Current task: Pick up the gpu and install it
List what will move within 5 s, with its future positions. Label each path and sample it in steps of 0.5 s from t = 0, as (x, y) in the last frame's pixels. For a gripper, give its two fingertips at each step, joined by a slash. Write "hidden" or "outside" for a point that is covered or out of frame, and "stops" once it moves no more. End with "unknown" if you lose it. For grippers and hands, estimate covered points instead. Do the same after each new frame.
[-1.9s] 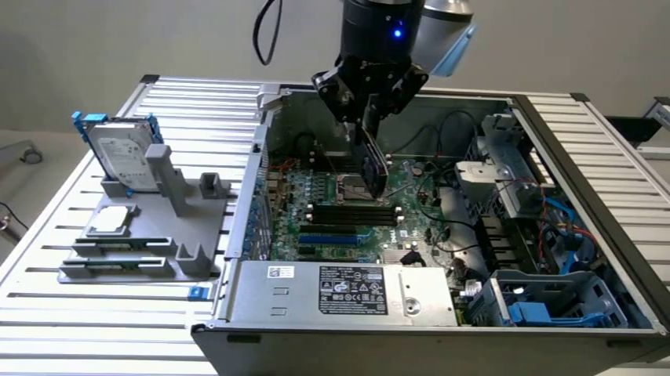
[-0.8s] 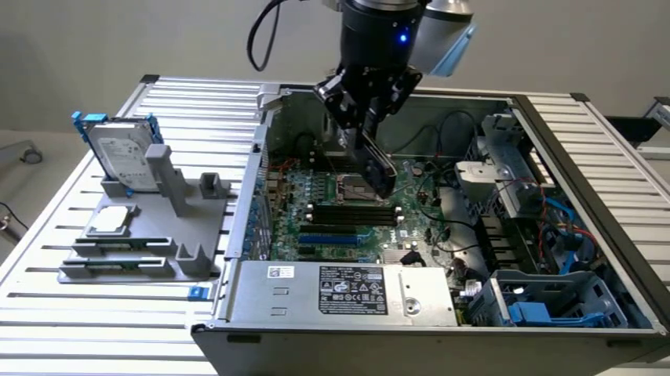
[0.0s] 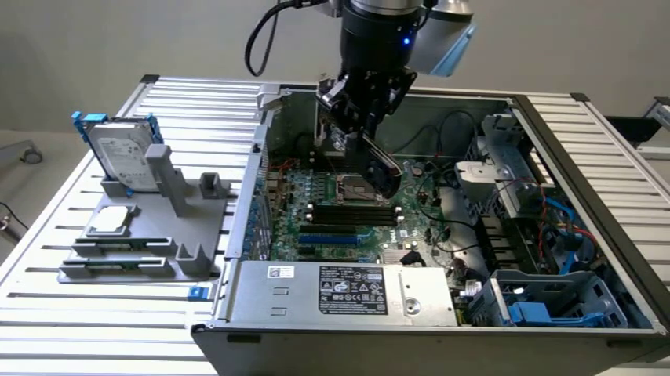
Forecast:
black graphics card: (358, 154) (357, 154) (356, 154) (355, 155) (353, 156) (353, 157) (352, 158) (352, 159) (352, 161) stops
gripper: (363, 142)/(354, 146) (362, 143)/(353, 148) (361, 144)/(353, 150) (360, 146)/(353, 152) (359, 147)/(354, 154) (358, 148)/(354, 156) (358, 150)/(354, 158) (357, 152)/(354, 160) (356, 153)/(355, 161) stops

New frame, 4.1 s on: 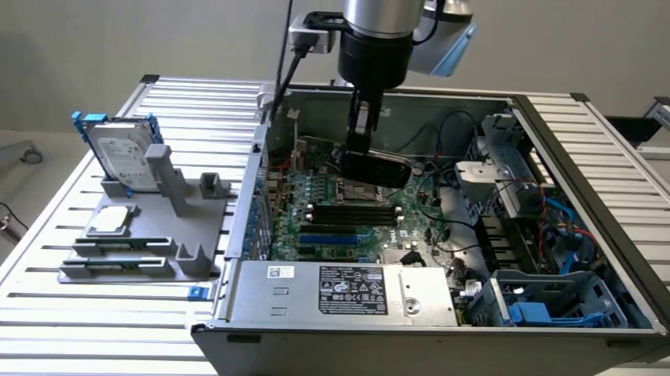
black graphics card: (352, 161) (351, 163) (351, 166) (351, 169) (351, 171) (351, 175) (348, 181) (345, 185) (341, 187) stops
gripper: (357, 153)/(355, 161) (357, 155)/(357, 163) (357, 157)/(357, 165) (356, 159)/(357, 168) (355, 162)/(355, 171) (354, 166)/(354, 175) (352, 172)/(353, 181) (349, 176)/(350, 185) (345, 178)/(346, 187) stops

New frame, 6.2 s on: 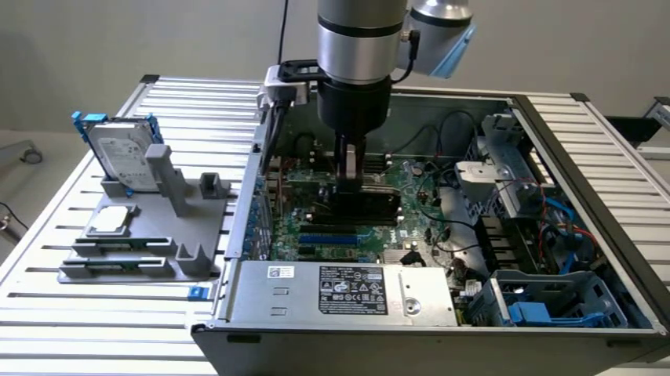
black graphics card: (340, 198) (338, 203) (335, 206) (334, 208) (332, 210) (330, 211) (329, 212) stops
gripper: (344, 189)/(345, 198) (341, 193)/(342, 202) (339, 196)/(339, 205) (337, 198)/(338, 207) (335, 200)/(335, 209) (333, 202)/(334, 211) (333, 203)/(333, 212) (333, 204)/(333, 213) stops

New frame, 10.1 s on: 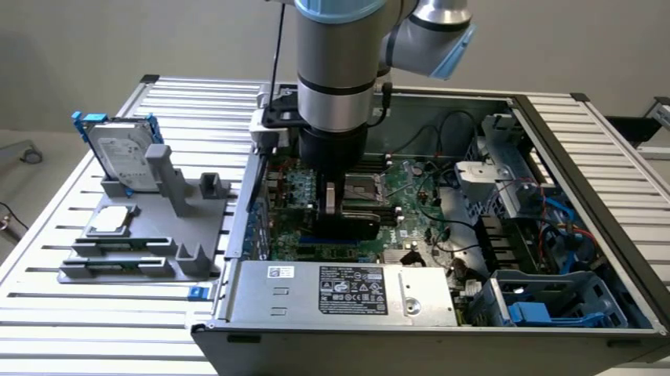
gripper: (327, 215)/(328, 224) (327, 216)/(327, 225) (327, 217)/(327, 226) (327, 218)/(327, 227) (327, 216)/(327, 229) (327, 211)/(327, 229) (326, 207)/(327, 224) (326, 202)/(326, 219) (326, 202)/(326, 213) (326, 206)/(326, 206) (325, 206)/(325, 206)

